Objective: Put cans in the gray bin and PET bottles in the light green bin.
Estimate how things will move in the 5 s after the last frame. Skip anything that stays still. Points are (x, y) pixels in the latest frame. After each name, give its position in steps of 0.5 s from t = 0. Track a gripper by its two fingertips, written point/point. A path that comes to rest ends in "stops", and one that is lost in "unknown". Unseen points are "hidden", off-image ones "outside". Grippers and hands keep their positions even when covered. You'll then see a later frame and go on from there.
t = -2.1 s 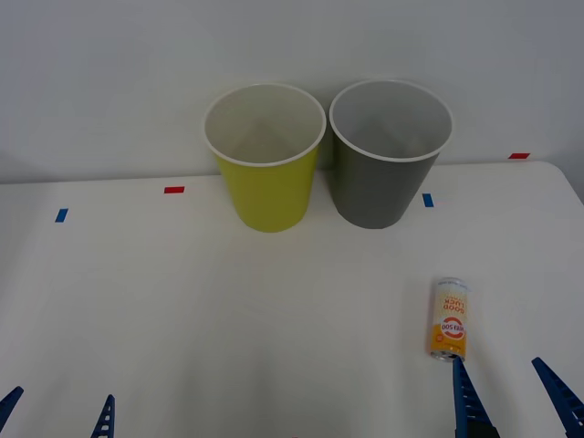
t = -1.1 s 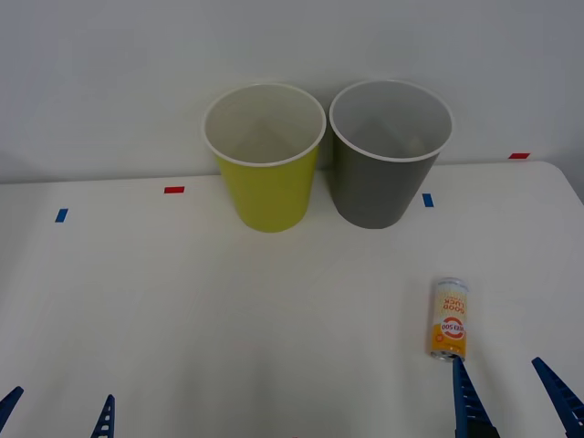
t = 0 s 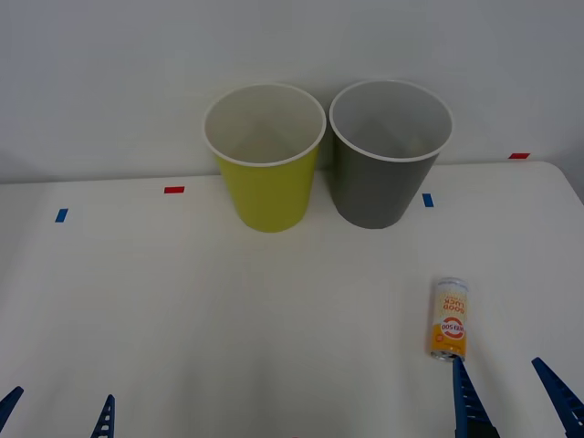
robot's right gripper: (460, 364)/(533, 364) (461, 371)/(535, 371) (465, 353)/(538, 353) (478, 321)/(548, 326) (480, 311)/(549, 323) (471, 308)/(540, 328) (460, 291)/(528, 307) (464, 297)/(532, 310) (455, 292)/(517, 307) (443, 293)/(502, 309) (436, 287)/(491, 308)

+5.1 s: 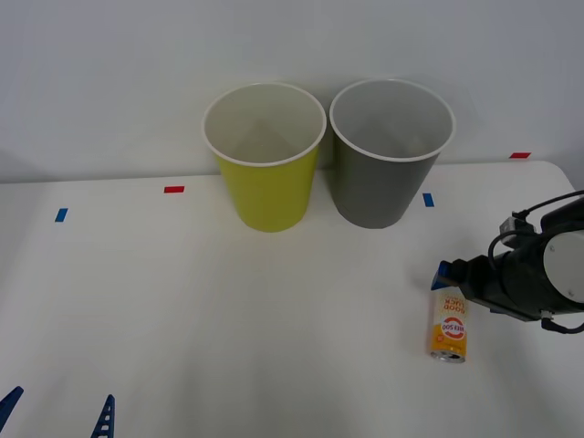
orange and white drink can: (450, 319) (450, 319) (450, 319) (450, 319) (450, 319) (464, 313) (480, 305) (496, 296) (496, 276) (500, 240) (503, 193)
robot's right gripper: (434, 286)/(489, 307) (421, 292)/(476, 311) (420, 297)/(476, 312) (416, 296)/(471, 310) (433, 300)/(454, 305) (444, 297)/(445, 297) (454, 279)/(455, 279) (488, 271)/(489, 271) (486, 250)/(487, 250) (489, 210)/(490, 210) (496, 157)/(497, 157)

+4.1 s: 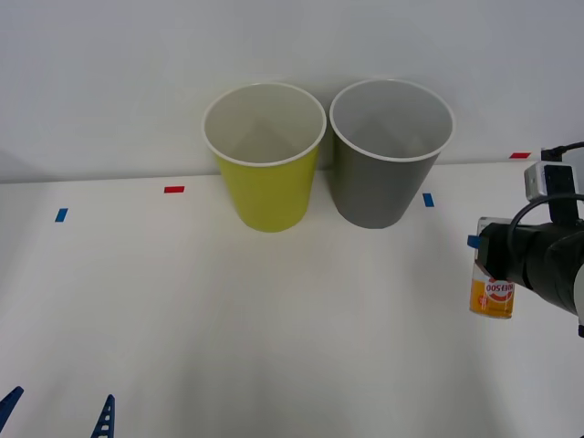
orange and white drink can: (495, 268) (502, 229) (503, 179) (493, 100) (472, 56) (446, 35) (428, 36) (421, 35) (421, 41) (422, 44) hidden
robot's right gripper: (485, 238)/(487, 238) (492, 199)/(493, 199) (495, 145)/(496, 145) (483, 69)/(484, 69) outside outside outside outside (414, 3)/(415, 3) (412, 7)/(424, 4) (379, 17)/(446, 0)

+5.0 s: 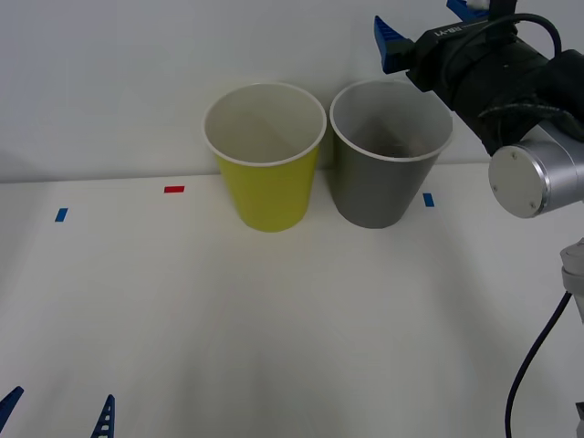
robot's right gripper: (379, 17)/(446, 0) (375, 19)/(444, 2) (379, 27)/(449, 10) (410, 59)/(489, 47) (446, 141)/(519, 136) (472, 199)/(543, 199) (465, 211)/(538, 211) (461, 202)/(535, 198) (485, 272)/(562, 266) (499, 344)/(581, 341) (482, 372)/(562, 368)

